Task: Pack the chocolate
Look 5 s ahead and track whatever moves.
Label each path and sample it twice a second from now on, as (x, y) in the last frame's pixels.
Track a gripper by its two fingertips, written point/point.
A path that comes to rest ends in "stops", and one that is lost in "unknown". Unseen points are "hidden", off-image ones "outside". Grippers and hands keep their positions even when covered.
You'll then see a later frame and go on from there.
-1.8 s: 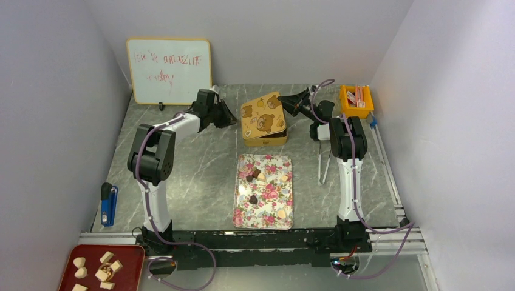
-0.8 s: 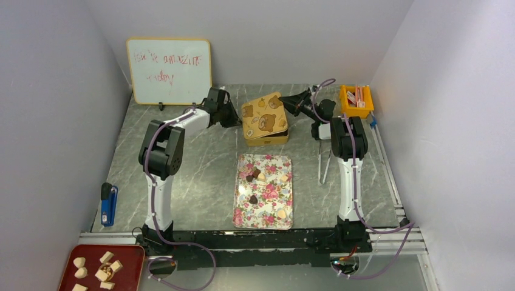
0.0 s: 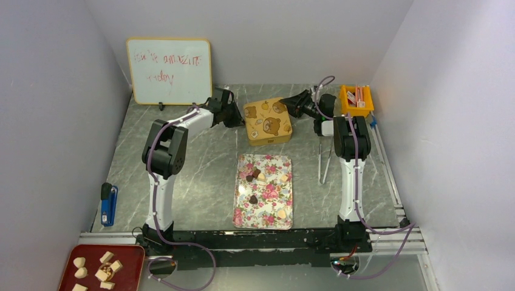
robot's right gripper: (280, 101)/(280, 105) (279, 99)/(281, 103) (281, 95)/(284, 100) (286, 91)/(291, 95) (290, 95)/(295, 99) (305, 96)/(306, 96) (307, 122)/(308, 122) (302, 125)/(302, 125) (301, 129)/(301, 129) (295, 134)/(295, 134) (294, 127)/(295, 127)

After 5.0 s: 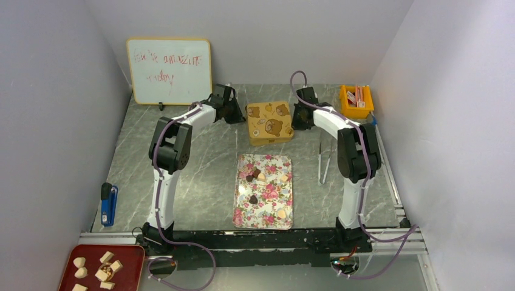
robot's left gripper: (244, 121)/(245, 120) (244, 121)/(245, 120) (244, 120)/(245, 120) (238, 118)/(239, 118) (234, 107)/(235, 107) (235, 108)/(247, 104) (241, 115)/(253, 110) (245, 121)/(257, 117) (246, 118)/(257, 114) stops
robot's right gripper: (295, 128)/(295, 128) (291, 118)/(292, 118) (290, 115)/(291, 115) (291, 116)/(291, 116) (292, 116)/(293, 116) (293, 116)/(293, 116) (294, 116)/(295, 116) (295, 116)/(295, 116) (295, 118)/(296, 118) (291, 112)/(292, 112) (291, 113)/(291, 113)

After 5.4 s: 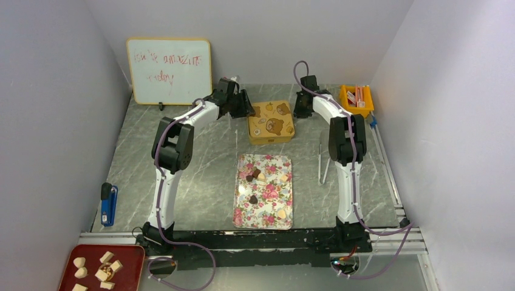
robot's right gripper: (296, 116)/(298, 117) (301, 109)/(307, 112) (289, 108)/(294, 111) (286, 112)/(291, 116) (287, 114)/(289, 116) (288, 114)/(290, 115) (289, 112)/(291, 113) (290, 112)/(292, 114) (288, 102)/(289, 104) (289, 98)/(289, 99) (276, 96)/(276, 98)

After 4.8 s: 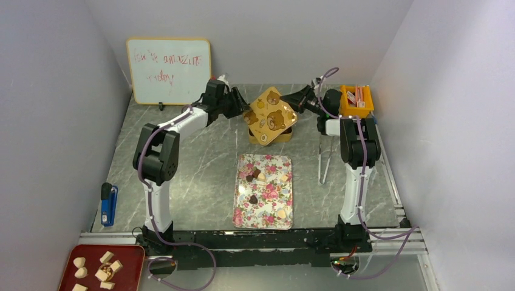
yellow tin lid with bear pictures: (270, 116) (265, 113) (262, 112) (260, 111) (261, 112) (263, 113) (266, 112) (267, 112) (268, 112) stops
robot's left gripper: (242, 112)/(250, 108) (238, 110)/(245, 106) (237, 116)/(243, 112) (237, 120)/(243, 116) (237, 122)/(243, 118) (238, 121)/(242, 119) (239, 116)/(239, 116) (244, 122)/(244, 122) (247, 120)/(247, 120) stops
robot's right gripper: (281, 98)/(281, 99) (273, 95)/(273, 96) (268, 96)/(268, 98) (270, 94)/(270, 95) (273, 95)/(273, 96) (277, 100)/(277, 102) (280, 99)/(280, 100) (281, 99)/(281, 101) (284, 99)/(284, 100) stops

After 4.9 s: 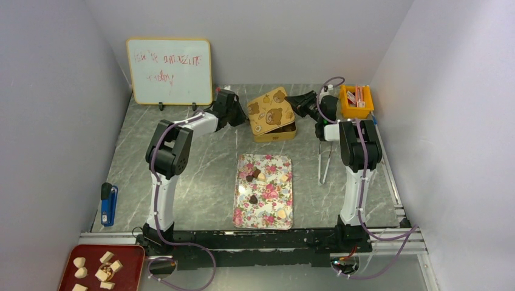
robot's right gripper: (285, 99)/(286, 100) (285, 106)/(287, 108) (285, 106)/(288, 110) (286, 105)/(290, 109) (286, 104)/(292, 108) (287, 105)/(294, 109) (289, 105)/(296, 109) (292, 102)/(299, 106) stops

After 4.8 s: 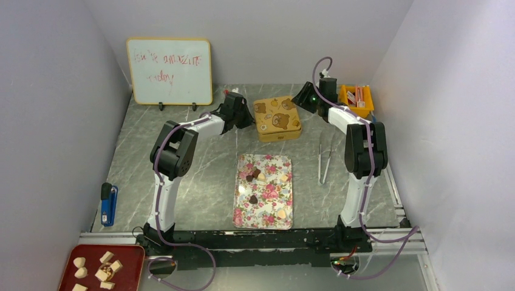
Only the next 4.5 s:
robot's left gripper: (255, 122)/(256, 122) (255, 122)/(256, 122) (255, 124)/(256, 124) (255, 128)/(255, 128) (255, 128)/(255, 128) (255, 128)/(255, 128) (255, 128)/(256, 128) (251, 131)/(257, 129) (249, 129)/(257, 126) (246, 129)/(254, 126)
robot's right gripper: (293, 101)/(300, 105) (291, 106)/(298, 111) (294, 107)/(297, 109) (294, 107)/(297, 109) (292, 107)/(298, 110) (292, 108)/(299, 112) (294, 107)/(301, 111) (294, 117)/(302, 120) (294, 119)/(302, 123) (294, 122)/(302, 126)

